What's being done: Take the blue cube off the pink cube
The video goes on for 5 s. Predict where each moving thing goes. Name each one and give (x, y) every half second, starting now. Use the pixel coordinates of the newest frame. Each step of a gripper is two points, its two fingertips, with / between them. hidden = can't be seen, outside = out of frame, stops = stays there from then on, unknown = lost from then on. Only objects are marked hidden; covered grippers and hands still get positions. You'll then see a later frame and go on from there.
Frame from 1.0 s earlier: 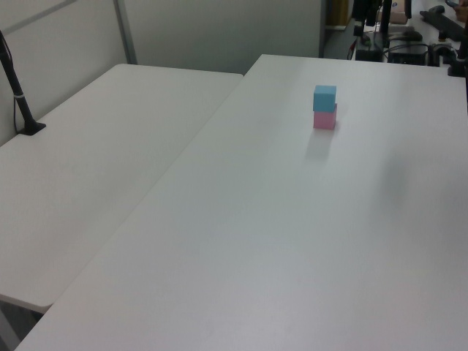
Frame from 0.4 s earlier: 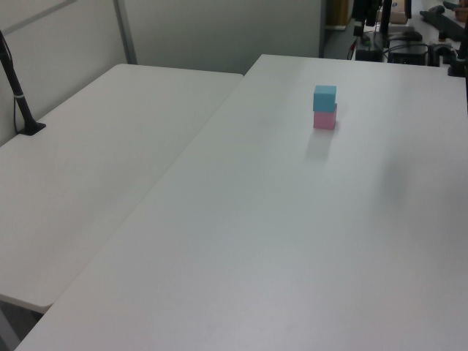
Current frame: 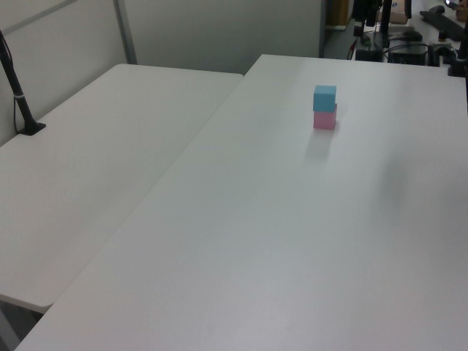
blue cube: (325, 99) (325, 99) (325, 99) (325, 99) (325, 99) (324, 97) (319, 95) (309, 105) (299, 131) (295, 151) (296, 151)
gripper: (371, 27)/(359, 36) (371, 26)/(361, 36) (363, 37)/(363, 49) (347, 63)/(344, 76) (337, 79)/(331, 92) (332, 91)/(325, 104) (327, 85)/(322, 93) (311, 97)/(304, 105) (301, 124)/(294, 134) (300, 146)/(294, 156) (301, 133)/(288, 151)

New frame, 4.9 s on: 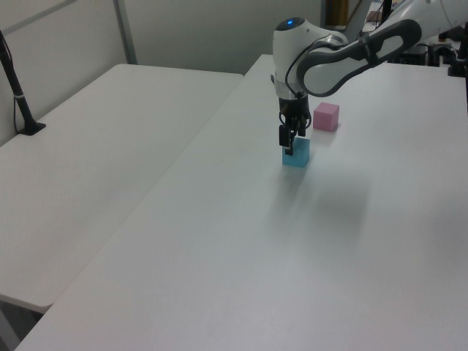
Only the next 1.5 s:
gripper: (302, 137)/(290, 154) (312, 91)/(298, 107) (360, 35)/(345, 50) (368, 28)/(362, 43)

